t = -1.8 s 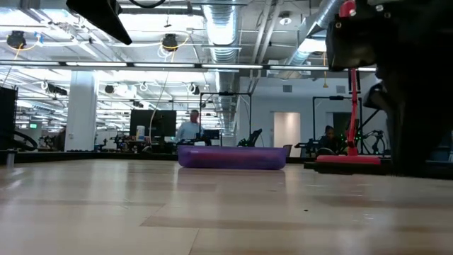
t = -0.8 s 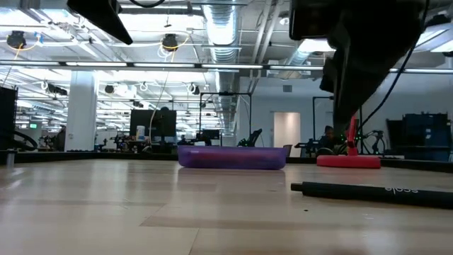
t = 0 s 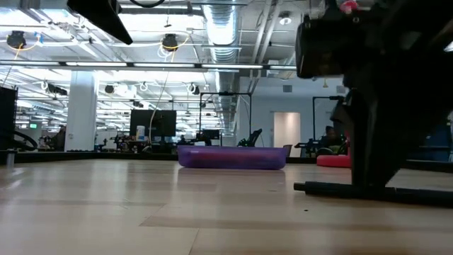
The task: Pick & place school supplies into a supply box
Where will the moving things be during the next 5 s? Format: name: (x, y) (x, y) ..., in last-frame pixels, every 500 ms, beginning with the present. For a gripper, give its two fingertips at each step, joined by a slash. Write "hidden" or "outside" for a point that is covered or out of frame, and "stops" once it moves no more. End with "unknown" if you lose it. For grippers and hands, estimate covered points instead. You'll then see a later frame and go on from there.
black pen: (379, 193) (381, 192) (382, 193) (382, 193) (381, 193) (381, 193) (380, 192) (378, 191) (348, 184) (318, 177) (320, 182)
robot's right gripper: (373, 183)/(361, 185) (363, 187)/(356, 185) (359, 181)/(354, 181) (328, 129)/(322, 135) (356, 139)/(345, 144) (379, 181)/(366, 181) (395, 216)/(383, 211) (372, 212)/(371, 211) (343, 177)/(343, 177) (292, 120)/(292, 120) (276, 103)/(276, 103)

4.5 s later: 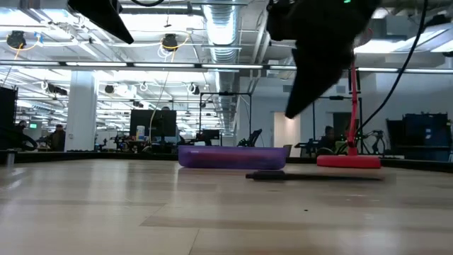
black pen: (316, 176) (320, 182) (321, 183) (321, 183) (321, 183) (319, 181) (319, 180) (318, 179) (313, 175) (280, 155) (253, 175)
robot's right gripper: (288, 118)/(288, 118) (271, 97)/(271, 98) (264, 155)/(264, 161) (268, 166)/(270, 168) (280, 190)/(280, 188) (289, 200)/(289, 199) (283, 188)/(283, 188) (279, 178)/(279, 178) (277, 177)/(277, 176) (247, 141)/(247, 141) (233, 121)/(233, 121)

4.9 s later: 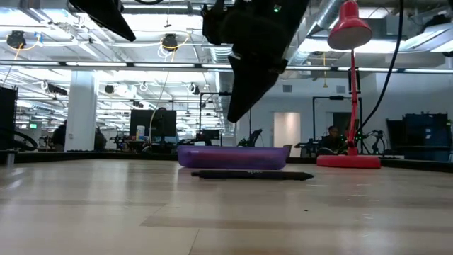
black pen: (253, 175) (252, 176) (252, 176) (252, 176) (252, 176) (253, 176) (252, 176) (244, 169) (227, 151) (223, 133) (226, 114)
robot's left gripper: (133, 40)/(132, 37) (133, 40)/(131, 37) (134, 39)/(132, 37) (134, 39)/(132, 36) (152, 57)/(148, 54) (170, 95)/(166, 93) (143, 110)/(140, 110) (131, 122)/(128, 121) (124, 116)/(122, 116) (122, 108)/(120, 108) (114, 99)/(113, 99)
robot's right gripper: (233, 120)/(233, 120) (226, 119)/(225, 121) (235, 146)/(232, 148) (230, 164)/(227, 164) (257, 179)/(253, 178) (266, 181)/(263, 180) (273, 196)/(273, 195) (257, 190)/(257, 190) (225, 167)/(225, 167) (210, 107)/(210, 107) (220, 101)/(220, 101)

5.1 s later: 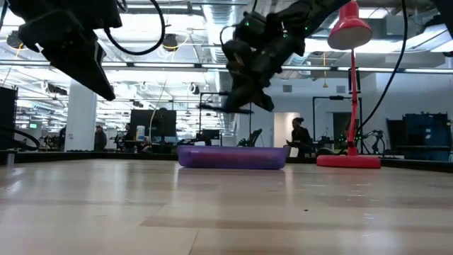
black pen: (226, 110) (238, 118) (236, 156) (236, 156) (236, 156) (236, 156) (238, 156) (248, 159) (267, 164) (273, 165) (273, 165)
purple translucent supply box: (232, 157) (232, 157) (232, 157) (232, 157) (232, 157) (232, 157) (234, 158) (243, 159) (259, 162) stops
robot's left gripper: (113, 99)/(112, 99) (113, 98)/(112, 99) (113, 98)/(112, 98) (115, 97)/(114, 97) (115, 97)/(114, 97) (115, 97)/(114, 97) (115, 97)/(114, 97) (113, 96)/(114, 97) (118, 97)/(119, 98) (130, 97)/(132, 97) (143, 98)/(144, 99)
robot's right gripper: (224, 107)/(224, 107) (237, 117)/(237, 117) (244, 123)/(250, 127) (235, 129)/(237, 130) (230, 138)/(232, 138) (231, 149)/(233, 148) (234, 154)/(235, 154) (246, 152)/(246, 152) (304, 157)/(304, 157) (303, 145)/(295, 144) (292, 100)/(295, 104)

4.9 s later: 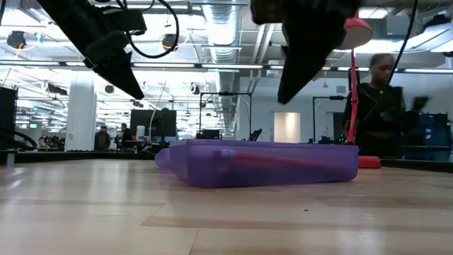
black pen: (273, 165) (273, 165) (273, 165) (273, 165) (275, 168) (269, 174) (256, 172) stops
purple translucent supply box: (260, 163) (260, 163) (260, 163) (260, 163) (259, 163) (245, 165) (228, 163) (224, 162) stops
robot's left gripper: (140, 98)/(141, 99) (151, 100)/(152, 101) (151, 103)/(151, 103) (152, 105)/(153, 105) (155, 105)/(156, 105) (152, 112)/(153, 109) (139, 128)/(141, 123) (136, 146)/(139, 142) (127, 152)/(131, 149) (132, 158)/(139, 152) (133, 159)/(140, 153)
robot's right gripper: (284, 100)/(283, 104) (327, 125)/(336, 125) (322, 137)/(330, 136) (322, 152)/(330, 152) (327, 160)/(328, 160) (311, 158)/(311, 157) (291, 152)/(291, 152) (288, 145)/(291, 144) (309, 123)/(312, 123) (340, 138)/(345, 138) (317, 137)/(330, 140)

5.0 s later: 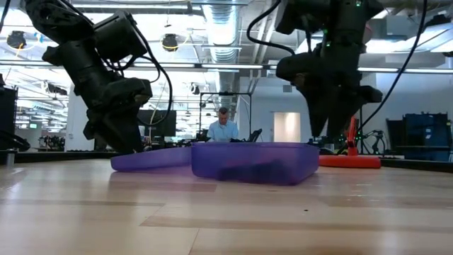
black pen: (253, 171) (253, 171) (252, 171) (247, 170) (245, 158) (245, 137) (239, 164) (214, 172) (209, 171) (211, 172) (215, 172)
purple translucent supply box: (224, 162) (224, 162) (222, 162) (215, 162) (212, 158) (211, 150) (209, 158) (204, 163) (202, 164) (204, 165) (207, 165)
robot's left gripper: (133, 159)/(140, 153) (131, 160)/(139, 154) (133, 159)/(140, 153) (135, 157)/(138, 155) (133, 168)/(136, 168) (144, 160)/(144, 160) (132, 166)/(132, 166) (131, 167)/(131, 167) (131, 167)/(131, 167) (131, 167)/(131, 167) (144, 160)/(144, 160)
robot's right gripper: (317, 137)/(330, 140) (315, 151)/(330, 154) (312, 150)/(320, 152) (307, 148)/(315, 151) (303, 147)/(311, 150) (297, 145)/(306, 148) (298, 145)/(306, 148) (284, 126)/(291, 130) (258, 95)/(262, 103) (288, 151)/(292, 157) (290, 160)/(295, 164)

